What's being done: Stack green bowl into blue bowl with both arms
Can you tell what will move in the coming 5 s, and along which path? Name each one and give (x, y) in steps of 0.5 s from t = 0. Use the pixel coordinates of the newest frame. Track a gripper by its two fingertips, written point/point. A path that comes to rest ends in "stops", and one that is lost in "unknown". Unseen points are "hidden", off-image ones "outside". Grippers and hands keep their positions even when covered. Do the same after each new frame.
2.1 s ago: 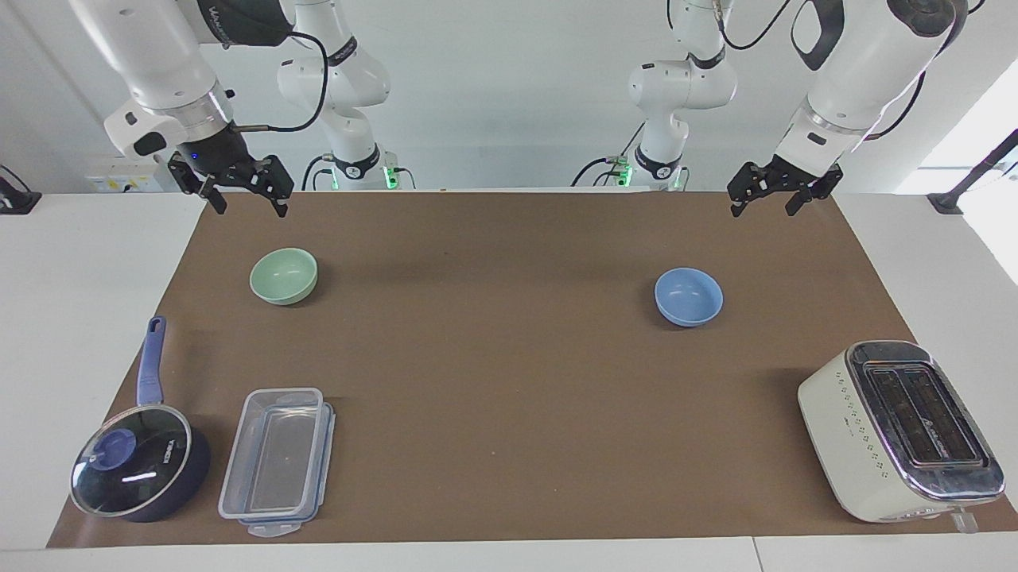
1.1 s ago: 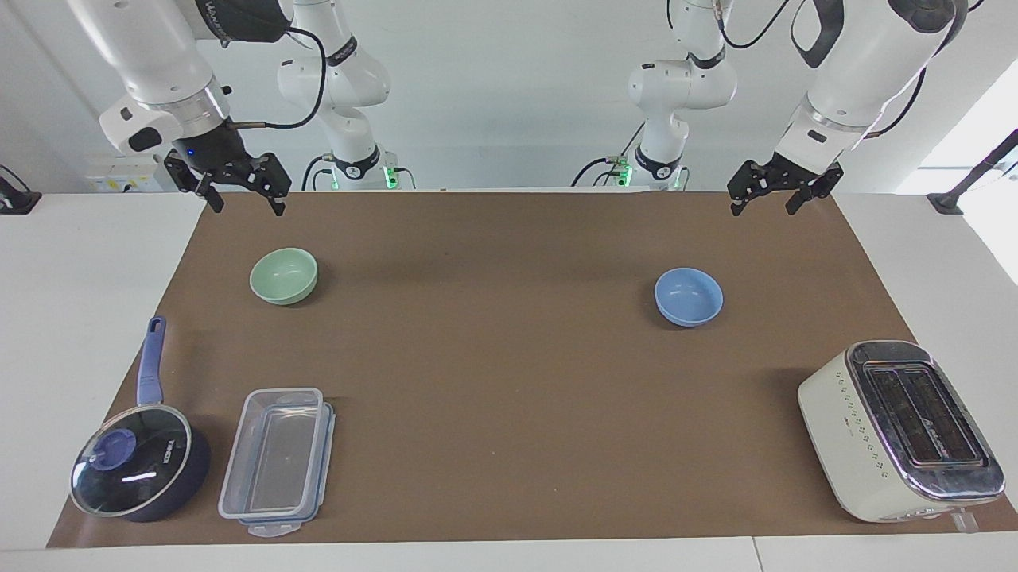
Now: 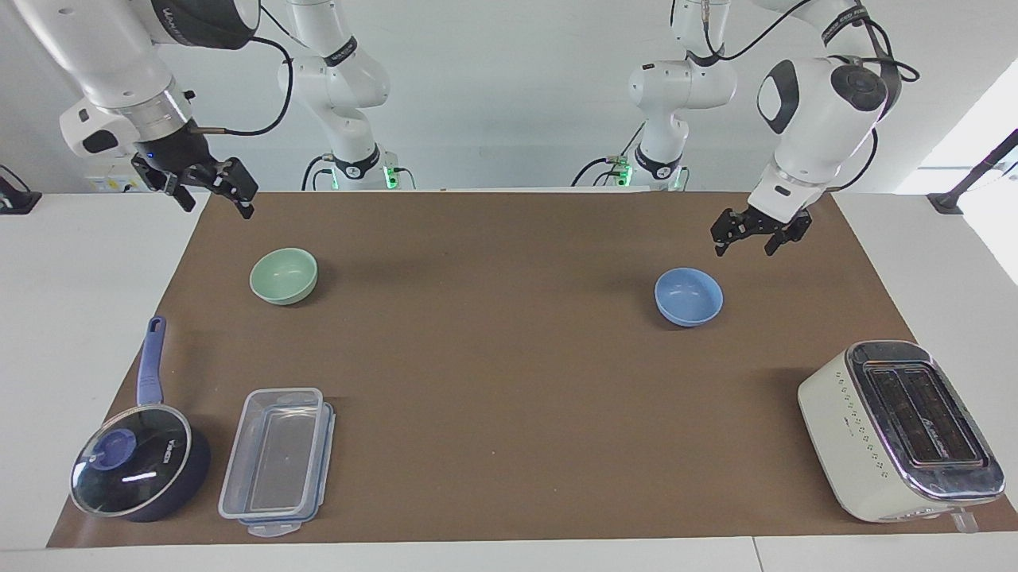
green bowl: (283, 276) (283, 276) (283, 276) (283, 276) (283, 276) (283, 276) (283, 276) (283, 276) (288, 277) (289, 278) (376, 283)
blue bowl: (689, 297) (689, 297) (689, 297) (689, 297) (687, 297) (678, 289) (578, 275) (509, 277) stops
robot's left gripper: (721, 262)/(766, 261) (705, 289)/(746, 288) (700, 293)/(737, 293) (698, 294)/(728, 294) (709, 296)/(715, 296) (711, 291)/(713, 291) (574, 272)/(575, 272) (537, 279)/(538, 279) (533, 280)/(545, 280) (565, 271)/(608, 271) (716, 257)/(762, 258)
robot's right gripper: (193, 208)/(248, 214) (191, 214)/(246, 221) (196, 222)/(252, 228) (200, 226)/(254, 232) (223, 251)/(270, 254) (228, 272)/(271, 271) (231, 276)/(272, 273) (241, 281)/(277, 279) (260, 284)/(263, 284) (258, 284)/(261, 284) (344, 290)/(346, 290)

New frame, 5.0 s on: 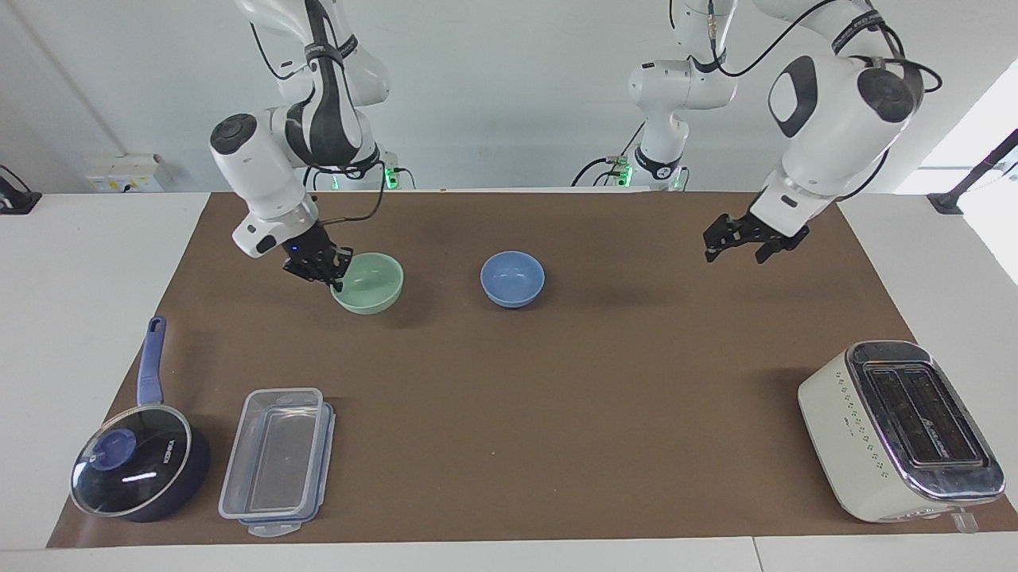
green bowl: (367, 283) (452, 289) (493, 287) (505, 273) (509, 267) (508, 268) (512, 268) stops
robot's left gripper: (705, 261)/(752, 262) (751, 206)/(801, 207) (747, 208)/(799, 210) (736, 201)/(789, 205) (740, 199)/(794, 202) (744, 199)/(798, 202) stops
robot's right gripper: (336, 289)/(338, 289) (426, 292)/(428, 292) (469, 288)/(471, 288) (477, 275)/(480, 275) (478, 272)/(480, 272) (477, 274)/(479, 274) (477, 277)/(479, 276) (485, 275)/(487, 275) stops

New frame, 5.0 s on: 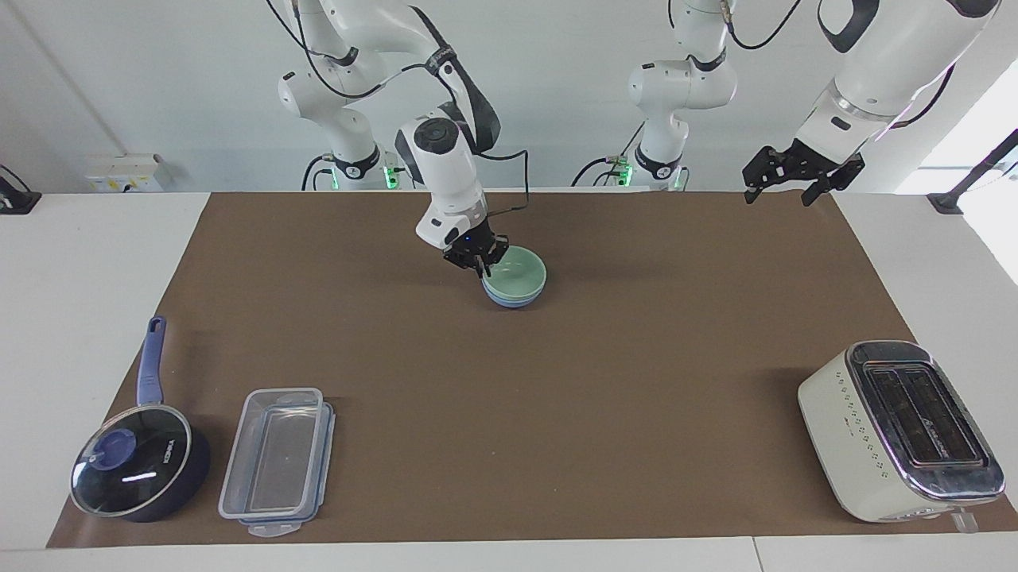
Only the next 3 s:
robot's right gripper: (480, 276)/(491, 275) (441, 277)/(483, 272) (359, 264)/(404, 263) (278, 246)/(325, 253) (240, 241)/(289, 249) (232, 228)/(285, 236) (227, 229)/(281, 237)

